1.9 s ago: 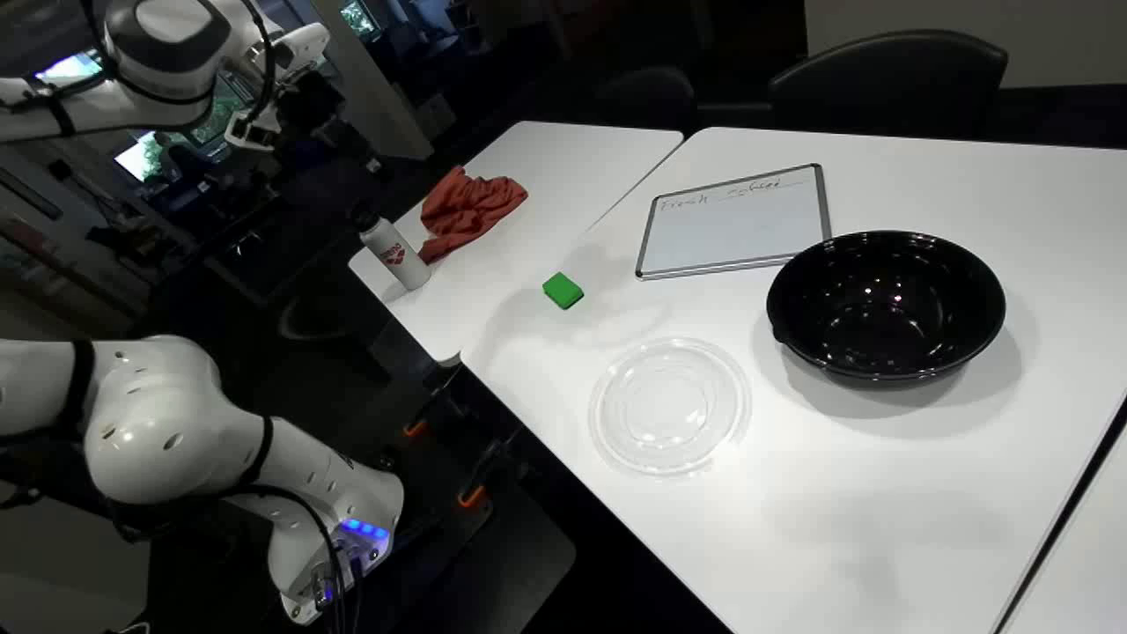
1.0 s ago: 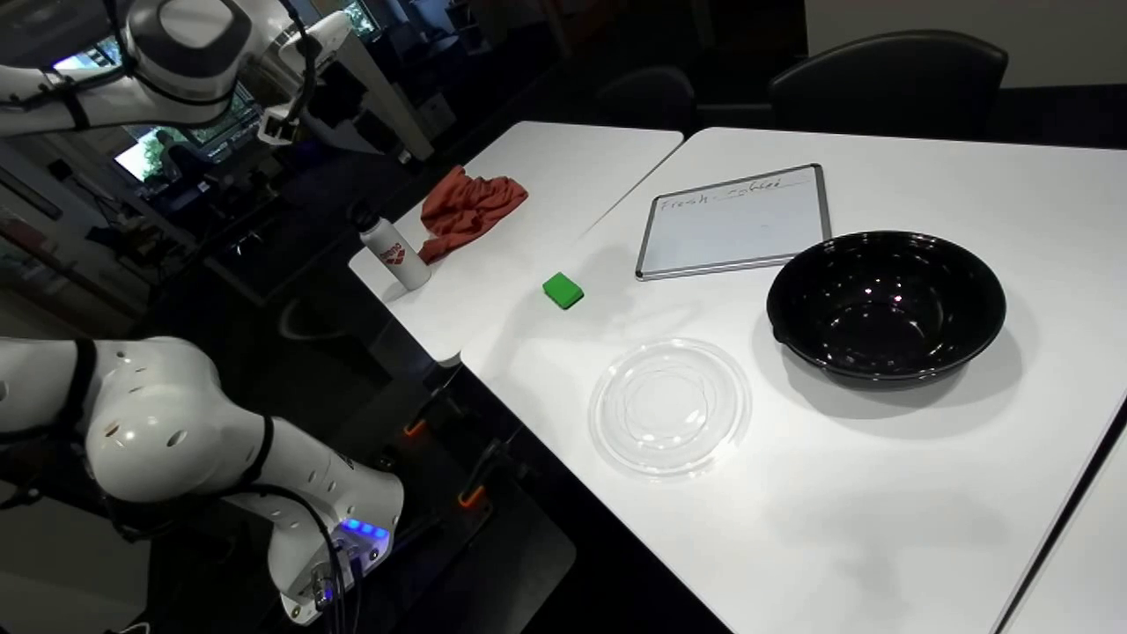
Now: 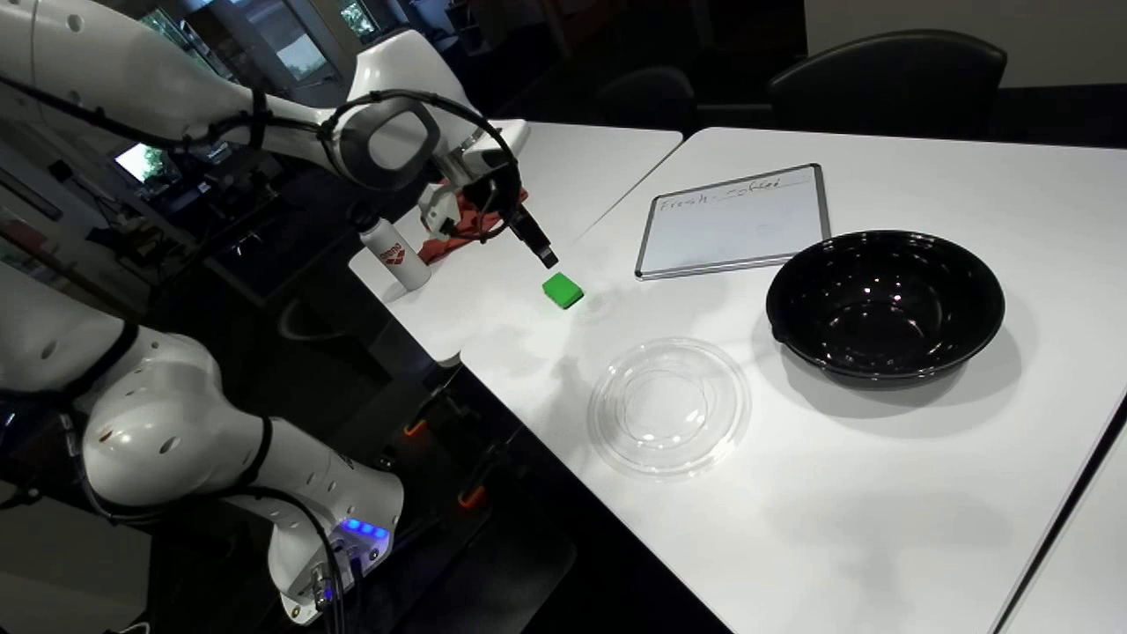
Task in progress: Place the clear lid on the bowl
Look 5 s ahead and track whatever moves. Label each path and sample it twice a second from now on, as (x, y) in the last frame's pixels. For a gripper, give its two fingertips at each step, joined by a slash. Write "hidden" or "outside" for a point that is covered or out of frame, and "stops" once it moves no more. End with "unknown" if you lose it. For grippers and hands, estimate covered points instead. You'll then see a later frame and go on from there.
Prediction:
clear plastic lid: (669, 407) (669, 407) (669, 407) (669, 407) (669, 407) (672, 408) (666, 398) (675, 387) (680, 373) (657, 354) (655, 326)
gripper: (554, 262)/(534, 242) (585, 327)/(568, 302) (586, 324)/(569, 300) (611, 327)/(588, 304) (621, 347)/(595, 325) (627, 358)/(602, 336) (630, 354)/(616, 342) (629, 346)/(626, 344) (629, 320)/(627, 317) (612, 291)/(610, 289) (596, 268)/(594, 265)

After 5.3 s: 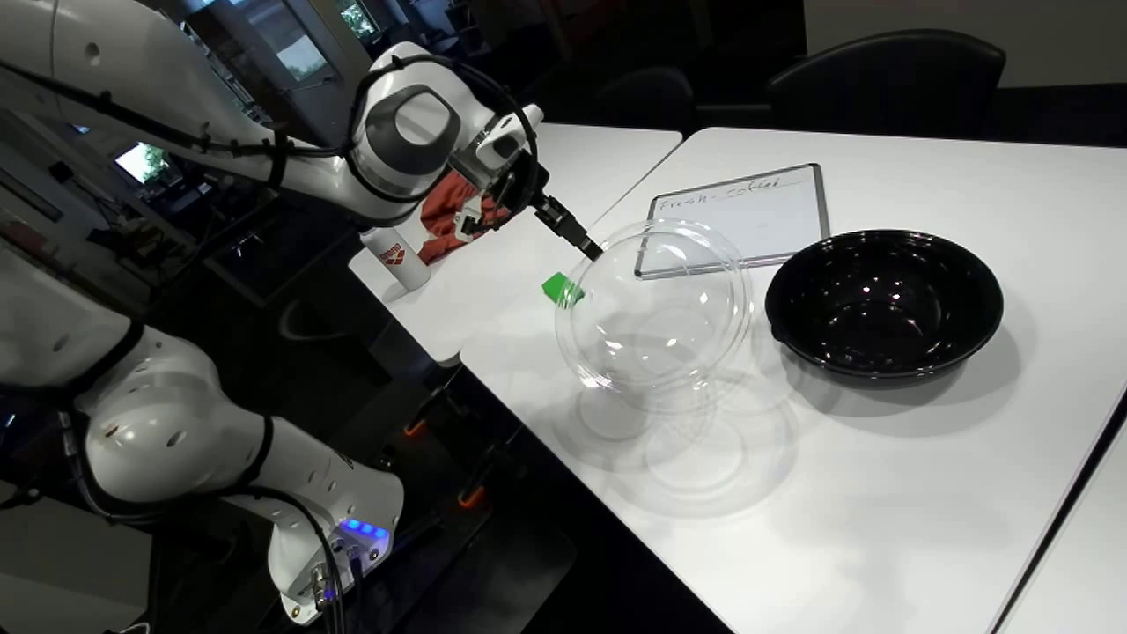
clear plastic lid: (653, 308) (740, 270) (826, 260) (854, 265) (860, 274) (867, 283) (880, 294) (885, 295) (888, 299) (894, 303) (896, 305)
gripper: (599, 254)/(597, 253) (652, 234)/(650, 235) (728, 243)/(724, 246) (750, 251)/(746, 254) (750, 260)/(746, 262) (761, 263)/(757, 265) (775, 270)/(771, 271) (781, 268)/(777, 270) (783, 271)/(779, 272) (791, 268)/(770, 274) (794, 241)/(749, 254)

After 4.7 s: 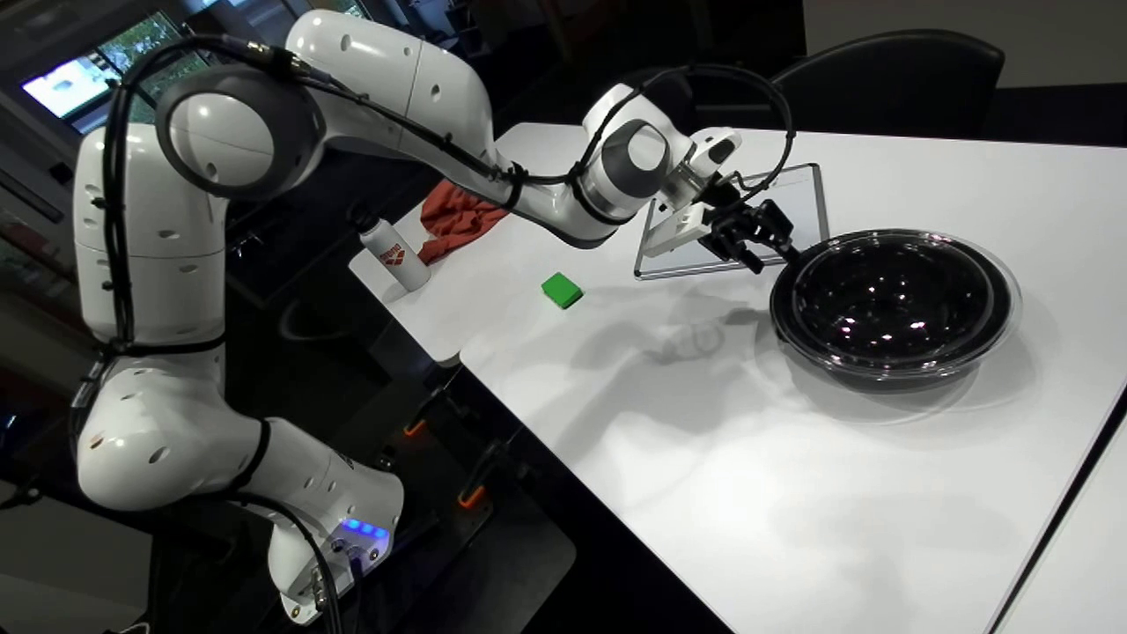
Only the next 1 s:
gripper: (795, 258)/(762, 268) (783, 231)/(736, 240) (745, 194)/(700, 198)

